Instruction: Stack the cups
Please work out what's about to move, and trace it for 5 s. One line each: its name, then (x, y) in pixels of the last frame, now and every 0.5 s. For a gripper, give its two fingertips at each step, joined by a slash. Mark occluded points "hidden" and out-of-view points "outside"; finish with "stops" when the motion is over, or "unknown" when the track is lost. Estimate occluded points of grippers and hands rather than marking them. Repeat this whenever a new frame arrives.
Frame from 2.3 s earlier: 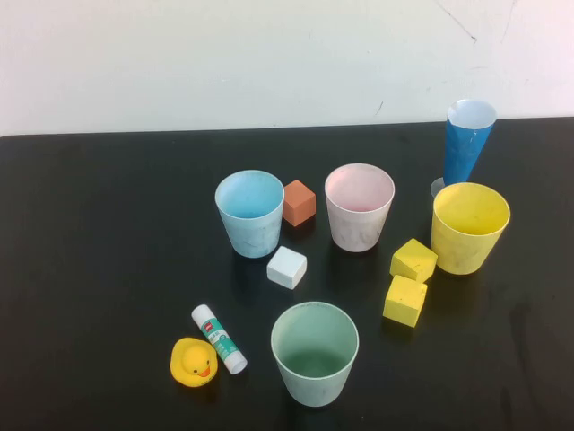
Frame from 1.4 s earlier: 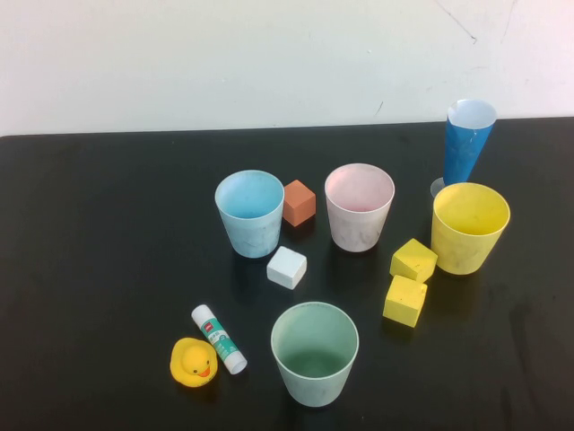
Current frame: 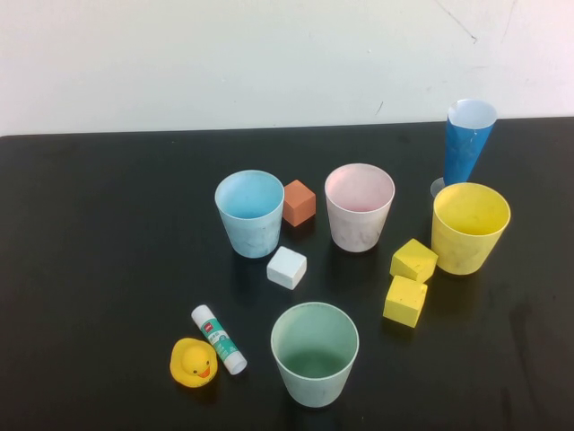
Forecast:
light blue cup: (251, 214) (251, 214) (251, 214) (251, 214) (251, 214) (253, 217) (257, 206) (276, 249) (299, 314) (296, 336) (303, 350)
green cup: (315, 354) (315, 354) (315, 354) (315, 354) (315, 354) (315, 354) (315, 354) (315, 354) (307, 351) (297, 353) (303, 360)
robot's left gripper: outside outside (25, 268)/(25, 268) (156, 179)/(157, 179) (242, 163)/(279, 177) (243, 197)/(275, 205) (262, 191)/(264, 192) (280, 267)/(281, 268) (294, 273)/(305, 286) (293, 254)/(307, 268) (236, 48)/(237, 48)

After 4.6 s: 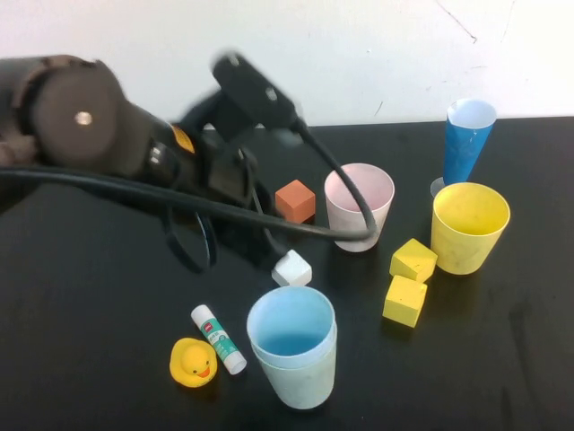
light blue cup: (294, 339) (306, 353) stops
green cup: (296, 354) (305, 362) stops
pink cup: (359, 207) (359, 207) (359, 207) (355, 205) (348, 203) (348, 203) (350, 205) (347, 201) (330, 171) (313, 142) (314, 246)
yellow cup: (468, 227) (468, 227) (468, 227) (447, 211) (411, 185) (387, 184) (367, 190) (349, 188) (339, 157) (328, 126) (322, 232)
yellow cube: (413, 261) (413, 261) (413, 261) (409, 262) (402, 264) stops
robot's left gripper: (289, 223)/(295, 229) (209, 34)/(209, 34) (73, 250)/(74, 250) (32, 320)/(33, 320) outside outside outside stops
robot's right gripper: outside outside (518, 222)/(525, 214) (480, 234)/(499, 214) (437, 189)/(438, 187) (375, 117)/(377, 115) (378, 153)/(379, 152) (368, 177)/(378, 157) (358, 213)/(368, 196) (322, 125)/(323, 122) (284, 231)/(284, 225)

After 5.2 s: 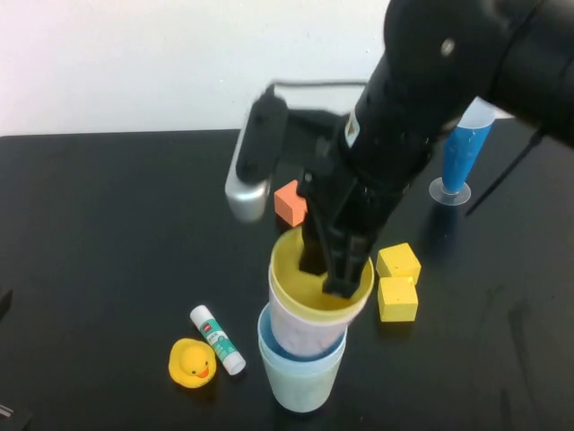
light blue cup: (302, 349) (302, 348) (308, 335) (323, 297) (336, 257) (332, 267) (335, 267) (338, 262) stops
green cup: (301, 360) (301, 359) (308, 343) (324, 302) (337, 261) (331, 273) (334, 274) (336, 270) stops
pink cup: (316, 302) (308, 330) (310, 324) (322, 292) (335, 252) (332, 260) (336, 258) (339, 250) stops
yellow cup: (319, 287) (310, 315) (310, 314) (321, 285) (335, 246) (332, 252) (337, 249) (340, 237) (342, 235) (337, 236) (337, 237)
robot's left gripper: outside outside outside outside outside outside outside outside (1, 292)/(1, 293) outside outside
robot's right gripper: (307, 269)/(308, 263) (302, 303)/(304, 296) (299, 336)/(303, 310) (305, 261)/(307, 238) (311, 254)/(315, 235) (312, 255)/(317, 231) (305, 238)/(314, 215) (291, 195)/(302, 171) (310, 136)/(311, 134) outside (544, 129)/(544, 129)

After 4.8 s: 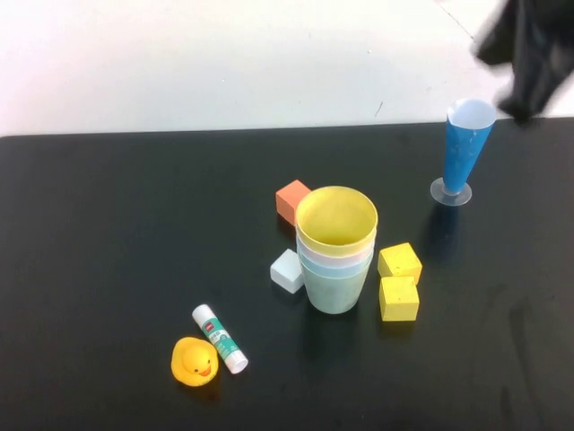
robot's right gripper: (494, 63)/(494, 62) (572, 222)/(572, 222) outside outside outside outside outside outside outside outside outside

